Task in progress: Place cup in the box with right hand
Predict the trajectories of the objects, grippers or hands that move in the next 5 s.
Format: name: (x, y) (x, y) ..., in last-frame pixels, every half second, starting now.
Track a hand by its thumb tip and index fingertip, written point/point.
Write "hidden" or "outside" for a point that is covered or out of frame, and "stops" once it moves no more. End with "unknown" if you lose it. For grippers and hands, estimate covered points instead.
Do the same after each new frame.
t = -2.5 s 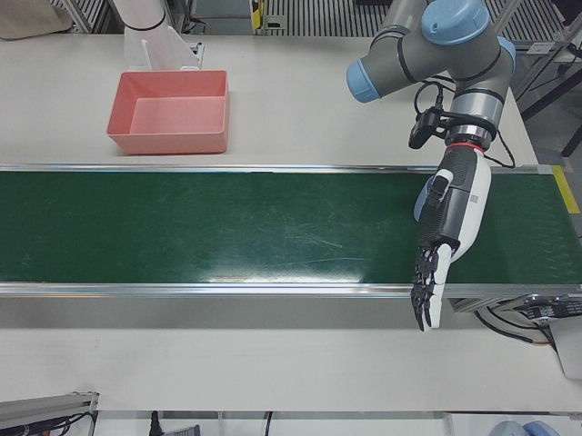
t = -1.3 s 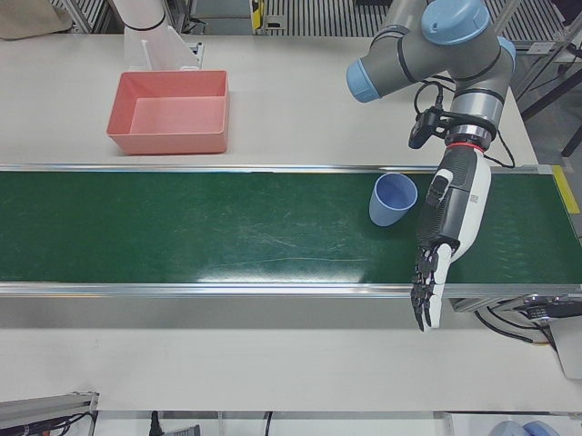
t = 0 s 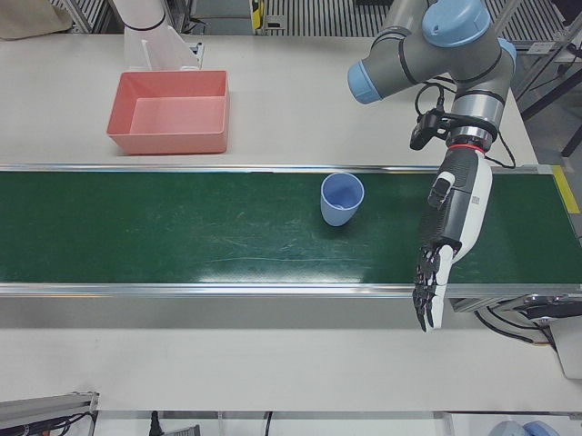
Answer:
blue plastic cup: (342, 199) (320, 199) (298, 199) (277, 198) (255, 198) (234, 198) (214, 198) (193, 197) (173, 197) (152, 197) (132, 197)

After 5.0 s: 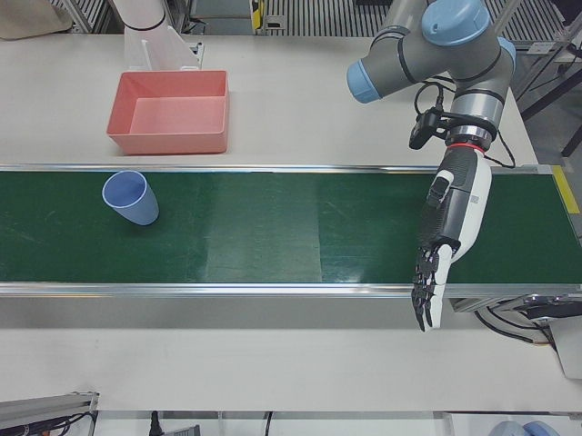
blue plastic cup: (130, 197) (110, 197) (89, 197) (68, 197) (48, 196) (28, 196) (6, 196) (2, 199) hidden hidden hidden

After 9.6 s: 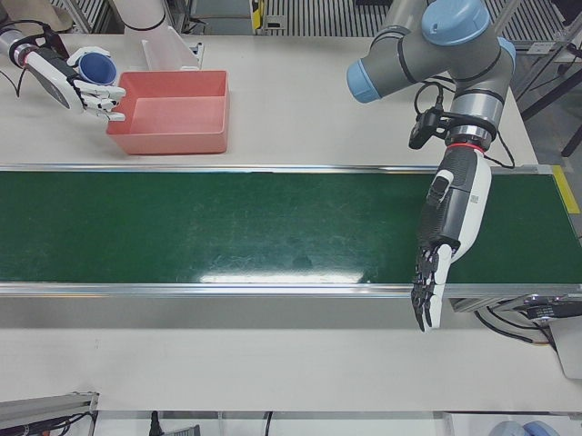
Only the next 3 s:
blue plastic cup: (97, 72) (141, 102) (174, 117) (200, 122) (201, 131) stops
left robot hand: (109, 54)/(125, 92) (117, 61)/(131, 99) (104, 54)/(112, 93) (76, 39)/(76, 76) outside outside outside

